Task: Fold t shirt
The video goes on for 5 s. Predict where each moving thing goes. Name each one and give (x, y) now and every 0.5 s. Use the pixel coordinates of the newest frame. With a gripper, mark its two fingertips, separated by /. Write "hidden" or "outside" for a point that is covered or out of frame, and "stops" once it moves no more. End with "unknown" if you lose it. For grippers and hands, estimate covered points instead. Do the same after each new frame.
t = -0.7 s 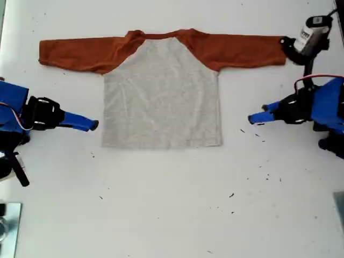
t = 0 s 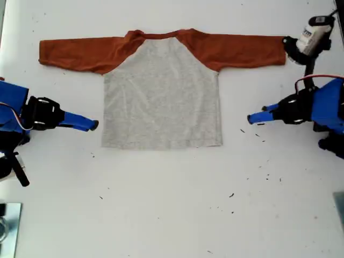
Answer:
robot's left gripper: (91, 131)/(94, 130) (91, 130)/(94, 130) (91, 130)/(97, 129) (90, 130)/(91, 130) (90, 130)/(90, 130) (90, 130)/(90, 130) (91, 130)/(92, 130) (90, 130)/(90, 130) (82, 105)/(82, 105) (65, 67)/(79, 54) (46, 48)/(58, 31)
robot's right gripper: (264, 112)/(254, 117) (264, 114)/(261, 114) (299, 28)/(282, 29) (296, 34)/(275, 38) (294, 32)/(291, 33) (202, 64)/(193, 69) (254, 63)/(244, 65) (274, 98)/(272, 98) (272, 97)/(270, 98) (270, 95)/(268, 96) (270, 95)/(268, 95)

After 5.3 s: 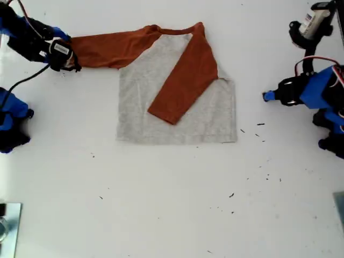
grey shirt with rust sleeves: (163, 84) (163, 85) (175, 89) (175, 90) (175, 90) (175, 90) (175, 90) (178, 90) (177, 95) (170, 121) (168, 105)
robot's left gripper: (58, 59)/(69, 45) (66, 50)/(67, 50) (165, 69)/(175, 67) (120, 54)/(127, 51) (84, 101)/(84, 101) (89, 104)/(91, 103) (116, 128)/(126, 128) (122, 134)/(130, 134) (127, 137)/(127, 137) (126, 164)/(126, 164) (74, 52)/(79, 40)
robot's right gripper: (270, 95)/(268, 95) (270, 95)/(268, 95) (270, 95)/(268, 95) (270, 95)/(268, 96) (271, 96)/(269, 96) (257, 90)/(247, 92) (238, 109)/(219, 114) (234, 121)/(229, 122) (230, 122)/(228, 123) (226, 128)/(224, 129) (253, 25)/(240, 15)

